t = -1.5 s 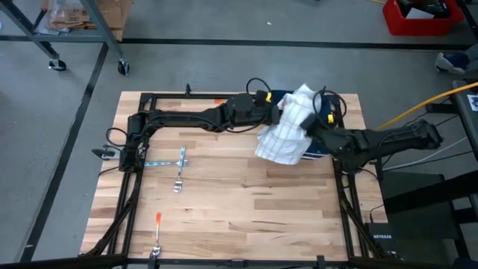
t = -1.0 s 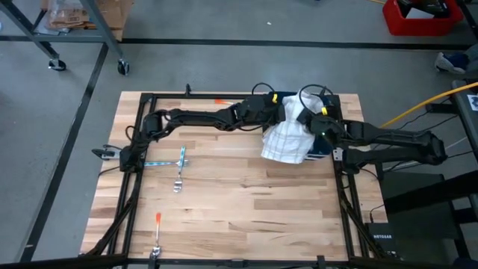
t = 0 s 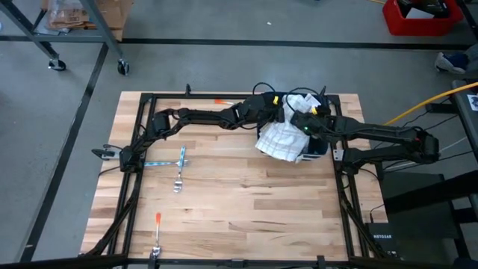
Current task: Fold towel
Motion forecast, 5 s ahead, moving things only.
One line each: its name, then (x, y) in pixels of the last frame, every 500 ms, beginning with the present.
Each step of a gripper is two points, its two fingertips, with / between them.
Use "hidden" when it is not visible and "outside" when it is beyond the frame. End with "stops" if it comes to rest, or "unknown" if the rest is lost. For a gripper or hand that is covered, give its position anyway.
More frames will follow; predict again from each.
white checked towel: (286, 129) (284, 126) (282, 124) (282, 123) (282, 123) (280, 123) (277, 124) (275, 123) (272, 123) (271, 120) (268, 119)
dark blue fabric basket: (293, 126) (289, 126) (285, 126) (284, 126) (284, 126) (283, 126) (279, 125) (278, 124) (275, 123) (274, 117) (270, 117)
robot's left gripper: (290, 113)/(294, 114) (286, 104)/(290, 103) (283, 100)/(287, 99) (282, 99)/(286, 98) (282, 99)/(286, 98) (283, 101)/(287, 100) (280, 105)/(284, 104) (286, 89)/(288, 88) (291, 83)/(290, 84) (296, 146)/(290, 149) (286, 147)/(278, 151)
robot's right gripper: (298, 119)/(307, 123) (303, 115)/(311, 120) (307, 119)/(315, 123) (293, 114)/(300, 117) (301, 121)/(309, 124) (294, 105)/(301, 108) (288, 109)/(297, 112) (289, 108)/(297, 110) (287, 110)/(296, 112) (281, 117)/(291, 118) (278, 104)/(286, 105)

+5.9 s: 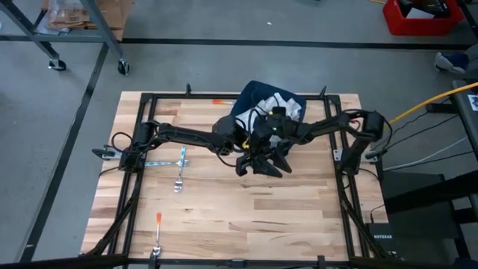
robot's left gripper: (289, 173)/(280, 177) (288, 174)/(280, 178) (288, 173)/(280, 178) (288, 173)/(280, 178) (288, 173)/(280, 178) (288, 174)/(280, 178) (288, 176)/(279, 181) (288, 175)/(279, 179) (290, 146)/(282, 151) (267, 94)/(263, 102) (217, 98)/(218, 104)
robot's right gripper: (259, 114)/(267, 114) (255, 112)/(263, 113) (247, 114)/(253, 114) (254, 131)/(261, 130) (248, 127)/(256, 126) (261, 99)/(269, 99) (266, 98)/(274, 100) (262, 106)/(270, 107) (260, 92)/(266, 91) (248, 122)/(255, 119) (246, 139)/(252, 135)

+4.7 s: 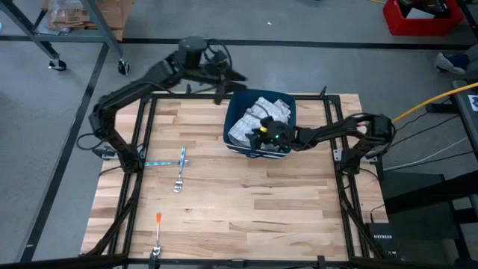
robot's left gripper: (249, 82)/(248, 89) (214, 102)/(215, 108) (189, 86)/(191, 93) (140, 103)/(143, 110) (120, 109)/(122, 115) (170, 127)/(170, 133) (191, 139)/(190, 145) (193, 142)/(193, 148) (190, 145)/(191, 151) stops
robot's right gripper: (246, 133)/(252, 129) (245, 137)/(252, 133) (256, 115)/(261, 110) (305, 99)/(306, 93) (319, 130)/(320, 123) (297, 151)/(295, 142) (293, 151)/(291, 143) (290, 148)/(292, 140) stops

